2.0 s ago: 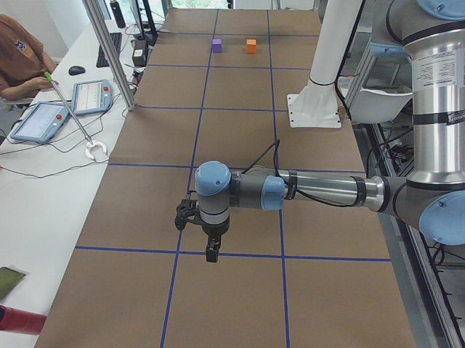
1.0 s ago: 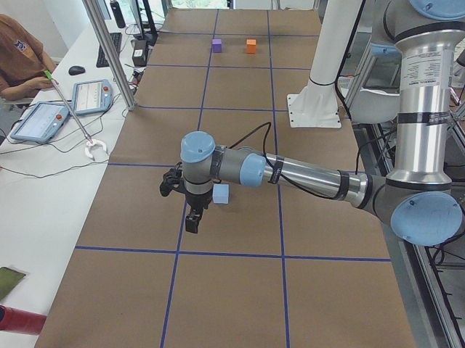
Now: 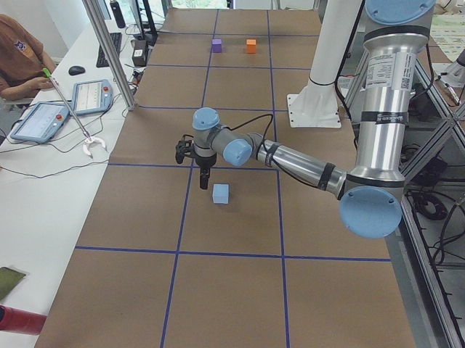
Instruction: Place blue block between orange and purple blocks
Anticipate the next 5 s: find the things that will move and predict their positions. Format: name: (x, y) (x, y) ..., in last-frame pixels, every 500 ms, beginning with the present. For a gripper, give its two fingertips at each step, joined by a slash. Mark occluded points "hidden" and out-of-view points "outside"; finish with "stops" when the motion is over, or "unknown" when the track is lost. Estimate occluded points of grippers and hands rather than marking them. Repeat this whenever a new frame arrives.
light blue block: (221, 194) (221, 194) (221, 194) (221, 193) (220, 192) (218, 160) (213, 119) (215, 102) (218, 94) (221, 100) (224, 106)
robot's left gripper: (206, 188)/(208, 171) (213, 194)/(215, 177) (219, 197)/(221, 181) (222, 201)/(224, 184) (221, 196)/(222, 186) (220, 164)/(222, 155) (211, 120)/(213, 112) (212, 100)/(213, 93) (220, 99)/(221, 93) (224, 108)/(225, 102) (224, 107)/(225, 97)
robot's right gripper: (228, 9)/(229, 5) (228, 9)/(229, 5) (228, 9)/(229, 5) (228, 10)/(230, 5) (228, 11)/(229, 6) (225, 10)/(226, 5) (221, 8)/(222, 4) (214, 6)/(216, 3) (210, 9)/(213, 6) stops

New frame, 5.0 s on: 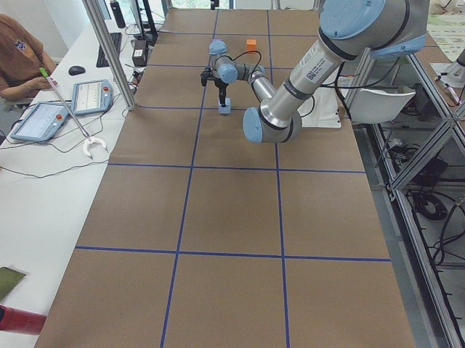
light blue block: (225, 106) (225, 106) hidden hidden hidden hidden hidden hidden hidden hidden (214, 28)
robot's left gripper: (223, 107)/(224, 97) (212, 98)/(212, 85) (203, 111)/(203, 97) (200, 139)/(203, 123) (196, 164)/(201, 147) (194, 173)/(200, 156) (194, 174)/(200, 157) (194, 174)/(200, 156) (194, 178)/(201, 160) (191, 207)/(200, 187) (188, 232)/(194, 208)
robot's right gripper: (212, 11)/(216, 8) (215, 17)/(219, 14) (215, 47)/(219, 41) (215, 80)/(219, 71) (216, 98)/(218, 88) (219, 104)/(220, 93) (219, 110)/(220, 99) (223, 112)/(224, 102) (224, 102)/(226, 95) (219, 65)/(220, 59) (212, 28)/(212, 24)

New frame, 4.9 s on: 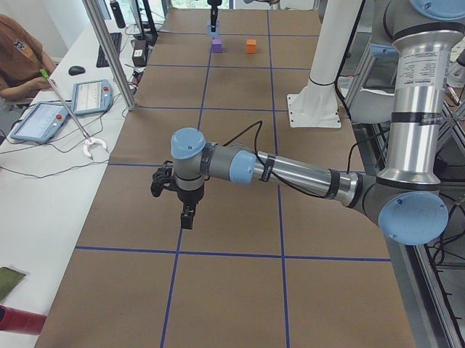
light blue block: (213, 28) (218, 26) (224, 24) (229, 25) (231, 34) (233, 42) (232, 45) stops
robot's left gripper: (189, 226)/(195, 203) (190, 248)/(198, 224) (191, 258)/(201, 233) stops
robot's right gripper: (212, 35)/(213, 30) (215, 16)/(215, 12) (225, 20)/(224, 16) (229, 31)/(229, 27) (232, 42)/(231, 38) (233, 47)/(233, 42) (231, 49)/(231, 45) (230, 50)/(231, 46) (232, 49)/(232, 45) (233, 48)/(234, 42) (230, 38)/(231, 31)

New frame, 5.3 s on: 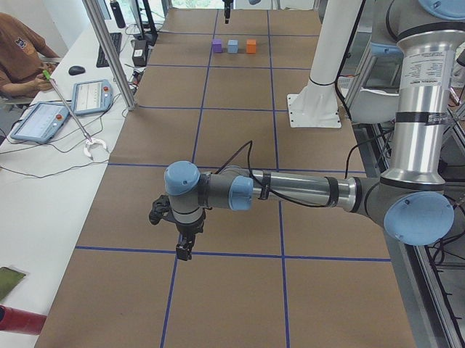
robot's left gripper: (188, 257)/(199, 233) (188, 258)/(199, 233) (188, 258)/(199, 233) (189, 259)/(200, 234) (190, 261)/(200, 236) (190, 261)/(200, 236) (191, 262)/(200, 236) (192, 261)/(199, 235) (195, 252)/(199, 226) (196, 247)/(199, 220) (196, 247)/(200, 220)
robot's right gripper: (226, 25)/(225, 18) (228, 13)/(227, 7) (230, 16)/(230, 10) (228, 12)/(228, 7) (231, 6)/(232, 1) stops

